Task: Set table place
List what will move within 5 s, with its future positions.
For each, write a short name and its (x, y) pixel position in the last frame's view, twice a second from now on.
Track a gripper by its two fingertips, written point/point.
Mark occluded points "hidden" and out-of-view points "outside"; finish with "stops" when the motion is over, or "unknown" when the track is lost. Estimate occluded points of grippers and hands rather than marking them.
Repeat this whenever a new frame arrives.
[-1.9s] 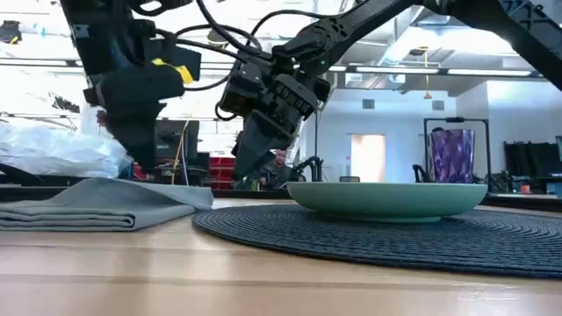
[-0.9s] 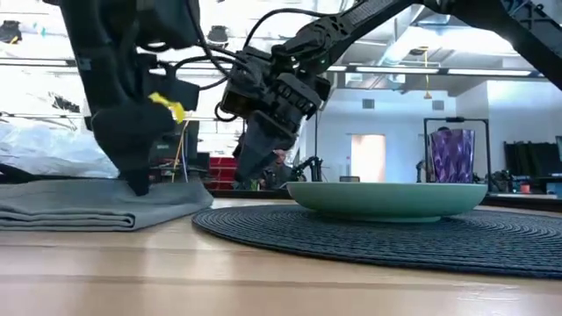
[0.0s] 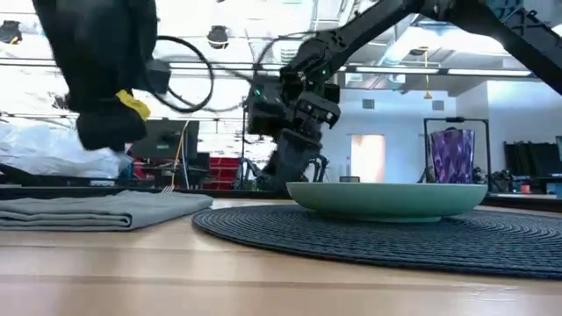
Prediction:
left gripper: (121, 153)/(116, 149) (131, 75)/(126, 70) (140, 96)/(128, 94) (149, 118)/(130, 118) (158, 140)/(133, 141) (174, 140)/(133, 154) (207, 138)/(133, 156) (227, 135)/(164, 128) (225, 137)/(163, 128) stops
right gripper: (269, 191)/(275, 190) (312, 140)/(326, 138) (340, 132)/(359, 128) (369, 124)/(391, 119) (398, 117)/(424, 110) (413, 102)/(443, 97) (405, 118)/(436, 116) (418, 162)/(450, 156) (434, 175)/(462, 169) (467, 197)/(483, 193) (492, 214)/(499, 212)

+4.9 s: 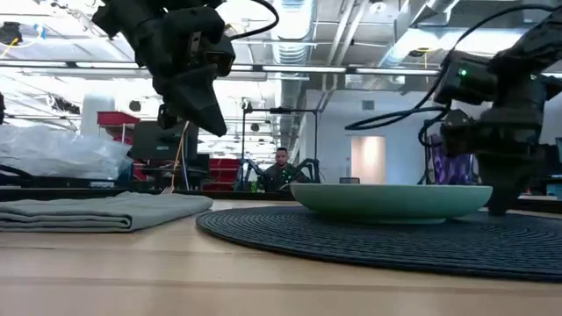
folded grey napkin: (98, 211) (98, 211) (96, 211) (86, 212) (77, 212) (77, 212) (77, 212) (97, 211) stops
round dark woven placemat: (404, 240) (400, 240) (390, 241) (379, 241) (382, 237) (386, 235) stops
green plate: (392, 202) (388, 202) (380, 202) (367, 202) stops
left gripper: (223, 136)/(161, 127) (221, 134)/(158, 126) (219, 133)/(156, 126) (220, 131)/(157, 125) (214, 137)/(152, 133) (170, 159)/(130, 151) (119, 180)/(119, 167) (122, 205)/(125, 192) (155, 196)/(152, 184) (138, 195)/(138, 184) (153, 198)/(151, 187)
right gripper: (493, 215)/(501, 212) (484, 211)/(491, 208) (469, 211)/(476, 208) (447, 212)/(455, 209) (430, 202)/(438, 199) (424, 190)/(431, 186) (424, 165)/(430, 162) (430, 139)/(462, 131) (431, 133)/(468, 125) stops

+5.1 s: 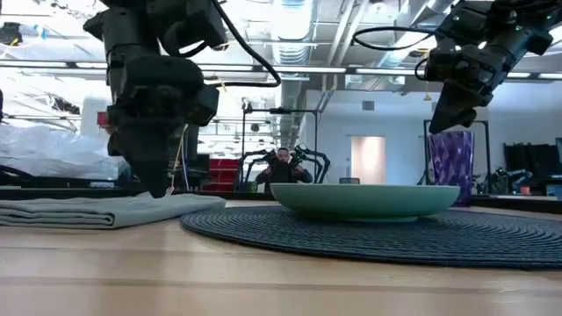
folded grey napkin: (101, 211) (115, 210) (121, 210) stops
left gripper: (159, 198)/(155, 187) (180, 205)/(160, 191) (176, 157)/(166, 150) (164, 150)/(157, 145) (159, 175)/(150, 167) (141, 184)/(132, 178) (155, 197)/(126, 193) (156, 197)/(128, 195) (162, 197)/(142, 196) (165, 196)/(158, 194) (171, 191)/(166, 190)
right gripper: (431, 133)/(468, 125) (432, 132)/(469, 123) (434, 130)/(467, 122) (435, 130)/(465, 122) (435, 130)/(465, 122) (435, 130)/(465, 122) (435, 130)/(465, 122) (439, 126)/(464, 120) (440, 126)/(464, 120) (446, 124)/(462, 121) (446, 124)/(462, 121)

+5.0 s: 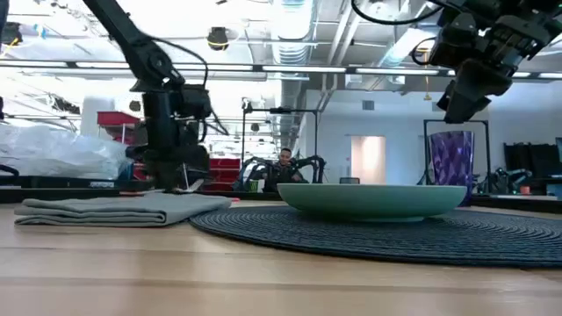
fork with orange handle: (162, 190) (172, 171) (174, 154) (190, 141) (171, 133) (154, 150) (151, 162) (146, 178) (147, 188) (163, 193) (176, 201)
left gripper: (171, 191)/(166, 190) (182, 170)/(177, 169) (200, 158)/(195, 154) (223, 133)/(218, 132) (193, 133)/(189, 129) (179, 151)/(175, 147) (175, 163)/(171, 159) (170, 181)/(167, 176) (172, 191)/(168, 186) (184, 191)/(171, 186) (208, 181)/(189, 178)
right gripper: (446, 124)/(462, 121) (445, 125)/(461, 121) (445, 125)/(461, 121) (445, 125)/(461, 121) (447, 124)/(459, 120) (459, 120)/(444, 104) (463, 119)/(441, 100) (463, 119)/(441, 100) (466, 118)/(441, 99) (477, 114)/(444, 96) (486, 111)/(448, 94)

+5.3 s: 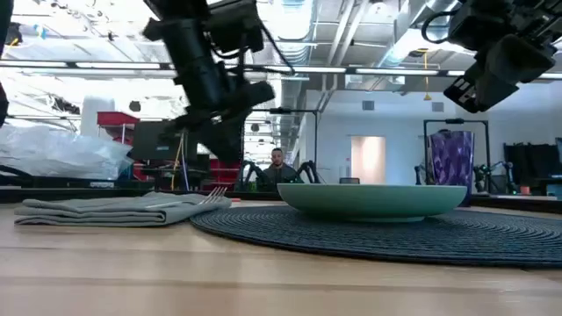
left gripper: (235, 165)/(221, 162) (234, 178)/(224, 175) (232, 191)/(227, 189) (223, 195)/(218, 192) (213, 195)/(209, 193) (221, 179)/(217, 177) (228, 152)/(225, 149) (211, 158)/(204, 157) (209, 181)/(193, 180) (208, 188)/(193, 186) (208, 194)/(193, 193)
right gripper: (483, 111)/(446, 94) (482, 112)/(447, 95) (481, 113)/(448, 96) (481, 113)/(448, 96) (481, 113)/(448, 96) (482, 113)/(448, 95) (476, 116)/(445, 96) (468, 119)/(442, 96) (475, 117)/(444, 96) (477, 116)/(445, 96) (480, 115)/(447, 96)

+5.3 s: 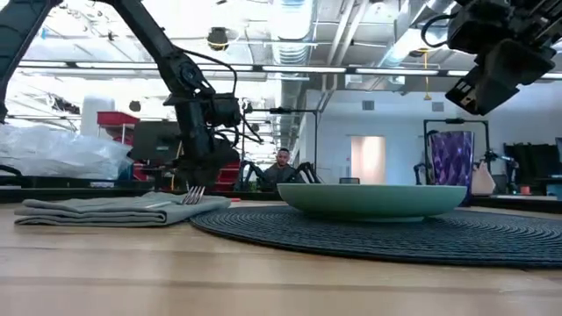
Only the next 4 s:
knife with orange handle: (202, 200) (203, 192) (221, 201) (229, 201) (237, 201) (241, 201) (246, 201) stops
left gripper: (207, 198)/(192, 197) (212, 192)/(205, 190) (229, 169)/(224, 166) (237, 197)/(231, 196) (244, 201)/(240, 199) (251, 192)/(247, 190) (258, 183)/(254, 182) (254, 186)/(251, 184) (251, 197)/(248, 196)
right gripper: (481, 114)/(448, 96) (479, 113)/(447, 96) (484, 113)/(450, 97) (484, 113)/(450, 97) (502, 107)/(457, 97) (509, 103)/(461, 95) (515, 99)/(465, 94) stops

